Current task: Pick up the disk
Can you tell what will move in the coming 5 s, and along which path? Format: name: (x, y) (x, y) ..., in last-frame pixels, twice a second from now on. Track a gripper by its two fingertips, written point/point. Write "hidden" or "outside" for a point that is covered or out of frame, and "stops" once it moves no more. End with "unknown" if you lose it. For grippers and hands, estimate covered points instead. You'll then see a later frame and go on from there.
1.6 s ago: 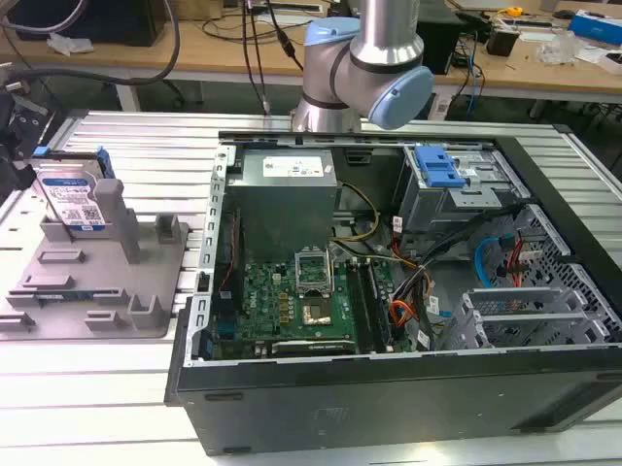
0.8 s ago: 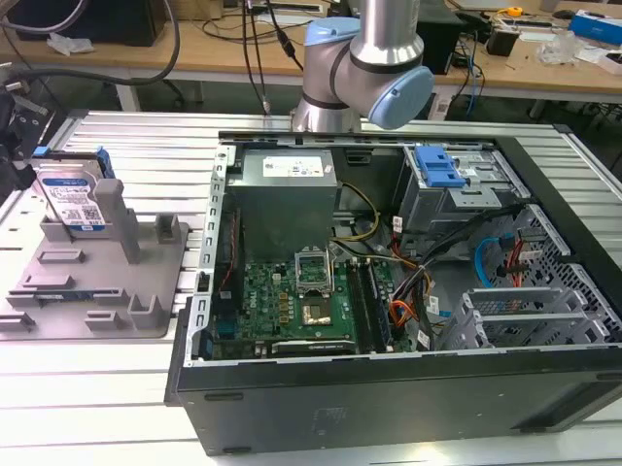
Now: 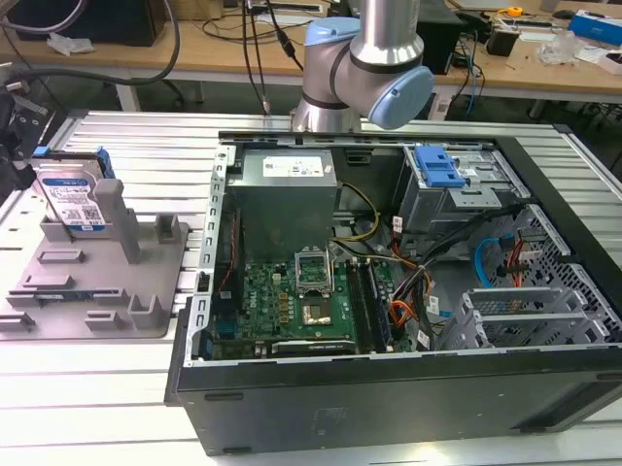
black two-finger gripper: (28, 184)/(8, 179) (27, 184)/(6, 179) (27, 184)/(4, 179) (26, 184)/(2, 179) (26, 184)/(0, 179) (30, 182)/(0, 182) (34, 180)/(0, 185) (38, 178)/(0, 188) (42, 175)/(0, 191) (42, 174)/(0, 196) (40, 173)/(2, 199)

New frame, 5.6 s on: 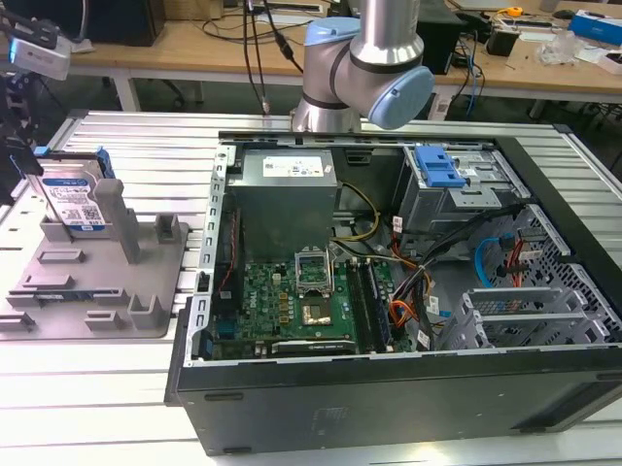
black two-finger gripper: (39, 173)/(10, 203) (38, 173)/(13, 204) (39, 172)/(15, 202) (41, 168)/(18, 198) (45, 161)/(24, 190) (50, 152)/(31, 179) (57, 142)/(40, 167) (62, 133)/(47, 158) (58, 126)/(43, 150) (42, 124)/(27, 149) (40, 126)/(25, 150)

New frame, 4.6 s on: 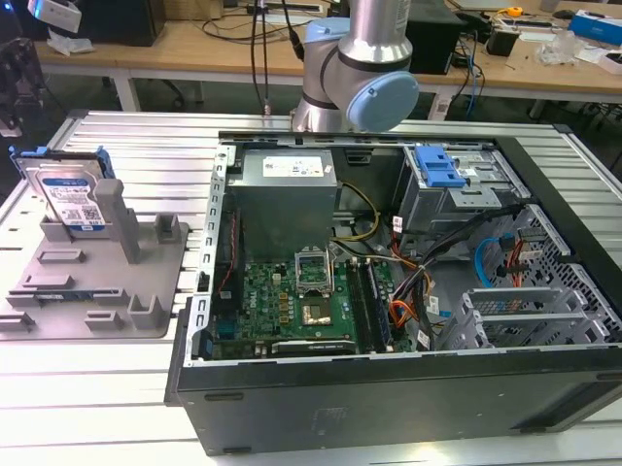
black two-finger gripper: (42, 124)/(26, 149) (40, 126)/(24, 150) (42, 132)/(27, 157) (45, 138)/(30, 162) (47, 142)/(32, 166) (47, 144)/(33, 168) (48, 146)/(33, 170) (50, 148)/(34, 172) (50, 150)/(35, 174) stops

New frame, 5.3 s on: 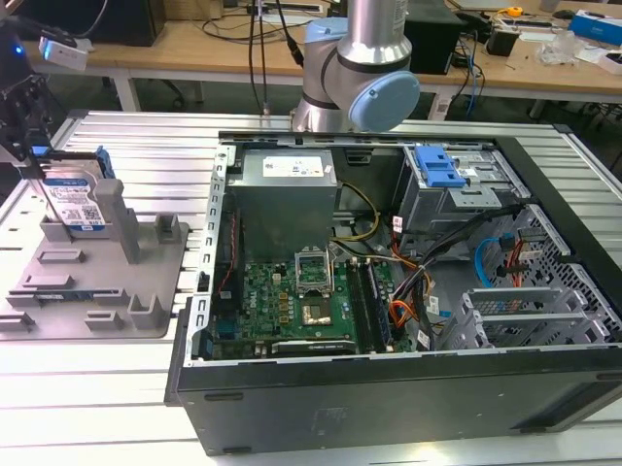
hard disk in blue caddy: (75, 195) (75, 195) (75, 195) (75, 195) (75, 195) (75, 195) (75, 195) (74, 192) (67, 179) (61, 166) (55, 152)
black two-finger gripper: (52, 153)/(38, 178) (53, 155)/(39, 179) (53, 158)/(40, 181) (52, 165)/(43, 182) (51, 169)/(45, 182) (51, 170)/(45, 182) (51, 170)/(45, 183) (49, 167)/(43, 179) (41, 151)/(35, 164) (33, 136)/(26, 148) (25, 120)/(18, 133)

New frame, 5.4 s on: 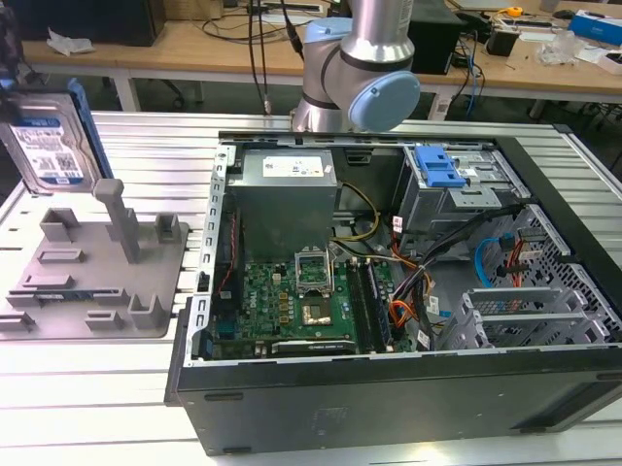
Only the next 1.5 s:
hard disk in blue caddy: (50, 142) (38, 116) (29, 95) (21, 78)

